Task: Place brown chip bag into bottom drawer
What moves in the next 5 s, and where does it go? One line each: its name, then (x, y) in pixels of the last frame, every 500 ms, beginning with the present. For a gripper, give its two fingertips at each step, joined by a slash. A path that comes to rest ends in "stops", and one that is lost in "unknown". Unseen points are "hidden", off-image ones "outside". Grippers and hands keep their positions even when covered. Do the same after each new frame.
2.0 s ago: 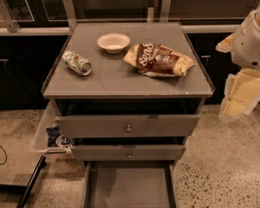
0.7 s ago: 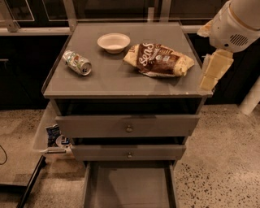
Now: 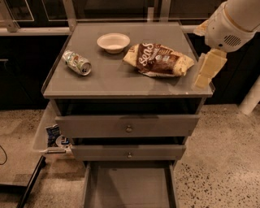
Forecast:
robot gripper: (197, 88)/(194, 31) (183, 84)/(184, 29) (172, 80)/(177, 28) (166, 76)/(173, 28) (163, 71)/(172, 28) (161, 71)/(170, 33) (159, 72)/(169, 37) (156, 69)/(162, 46) (156, 65)/(161, 49) (156, 63)/(160, 51) (157, 61)/(160, 53)

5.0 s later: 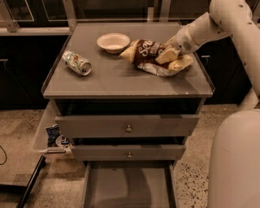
brown chip bag: (157, 57) (157, 56) (159, 54) (168, 57) (181, 71) (189, 94) (190, 111) (178, 124) (166, 144) (161, 154) (162, 160)
robot gripper: (157, 61)/(160, 53) (158, 59)/(161, 52) (161, 54)/(165, 47) (171, 58)/(174, 51) (184, 72)/(186, 65) (192, 96)/(195, 89) (193, 114)/(196, 108) (182, 126)/(185, 120) (171, 147)/(173, 141) (166, 157)/(167, 151) (165, 162)/(167, 155)

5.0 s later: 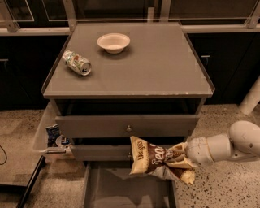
brown chip bag: (162, 160) (160, 162) (152, 174) (146, 186) (147, 188) (148, 187) (149, 186) (146, 186) (144, 185) (142, 185) (142, 182)
robot gripper: (165, 162)/(167, 155) (164, 165)/(165, 157) (156, 177)/(157, 170) (150, 188)/(150, 182) (151, 191)/(151, 183) (153, 191)/(153, 184) (154, 191)/(154, 184) (150, 190)/(150, 183) (148, 189)/(148, 183) (145, 189)/(145, 182) (145, 187)/(145, 180)

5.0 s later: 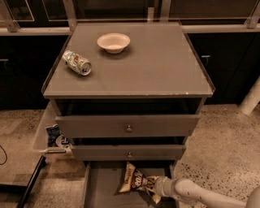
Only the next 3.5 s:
robot gripper: (145, 187)/(145, 180) (143, 187)/(143, 181) (142, 188)/(142, 181) (142, 192)/(144, 177) (141, 197)/(146, 173) (143, 201)/(149, 168) (150, 204)/(156, 165) (158, 201)/(162, 160)

